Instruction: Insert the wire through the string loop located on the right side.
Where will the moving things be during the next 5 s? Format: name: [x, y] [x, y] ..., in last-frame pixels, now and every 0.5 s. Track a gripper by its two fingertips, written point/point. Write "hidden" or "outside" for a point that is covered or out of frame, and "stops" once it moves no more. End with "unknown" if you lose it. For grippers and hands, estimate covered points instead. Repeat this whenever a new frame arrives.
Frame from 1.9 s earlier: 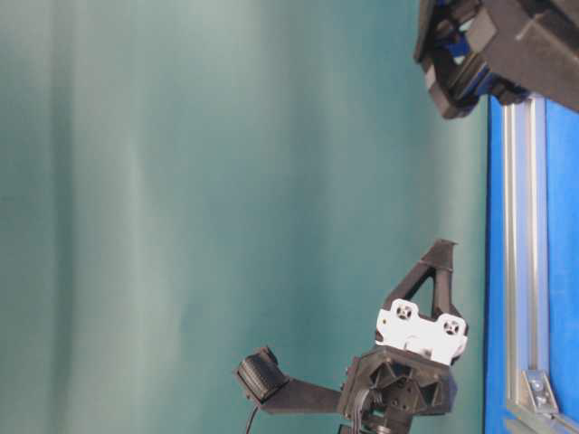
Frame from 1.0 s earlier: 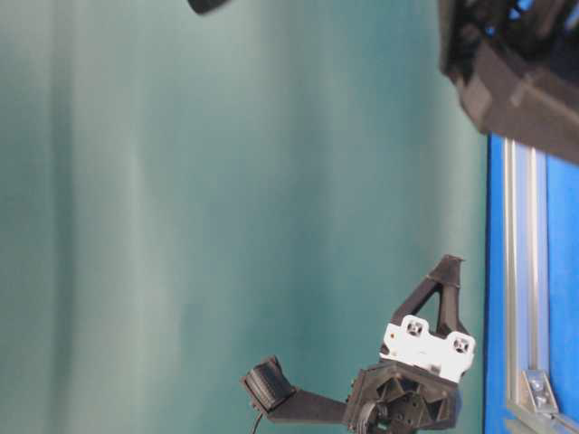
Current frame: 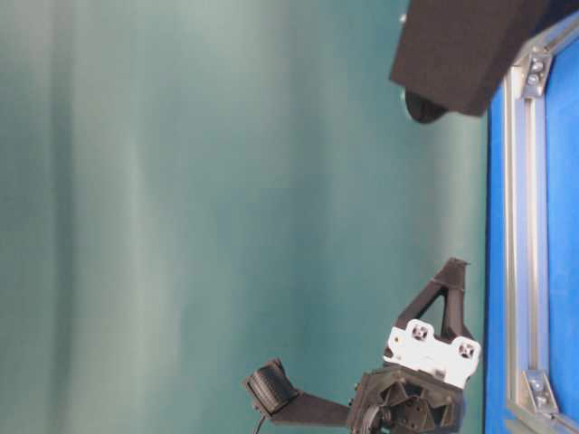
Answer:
left gripper: [462, 260]/[459, 259] [462, 261]/[459, 259] [462, 261]/[459, 259] [462, 261]/[459, 259] [461, 265]/[457, 263] [458, 273]/[455, 272] [458, 274]/[454, 272] [458, 273]/[454, 271] [458, 272]/[454, 271] [455, 269]/[451, 267] [455, 269]/[451, 267]

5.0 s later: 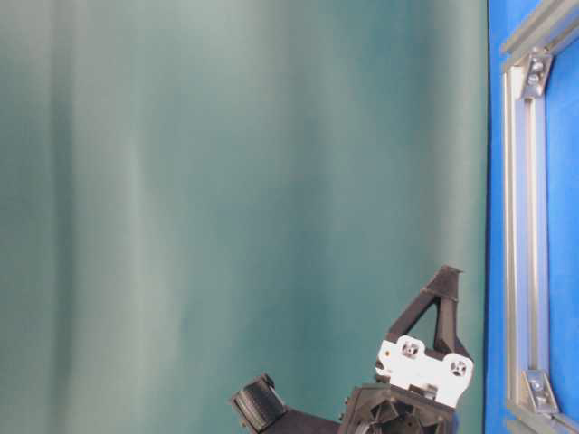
left gripper: [455, 269]/[451, 267] [455, 268]/[452, 266] [456, 268]/[452, 266] [456, 268]/[452, 266] [456, 268]/[452, 266] [456, 268]/[452, 266] [457, 267]/[454, 265] [482, 253]/[477, 251] [506, 192]/[500, 191] [529, 132]/[523, 130] [545, 63]/[538, 61]

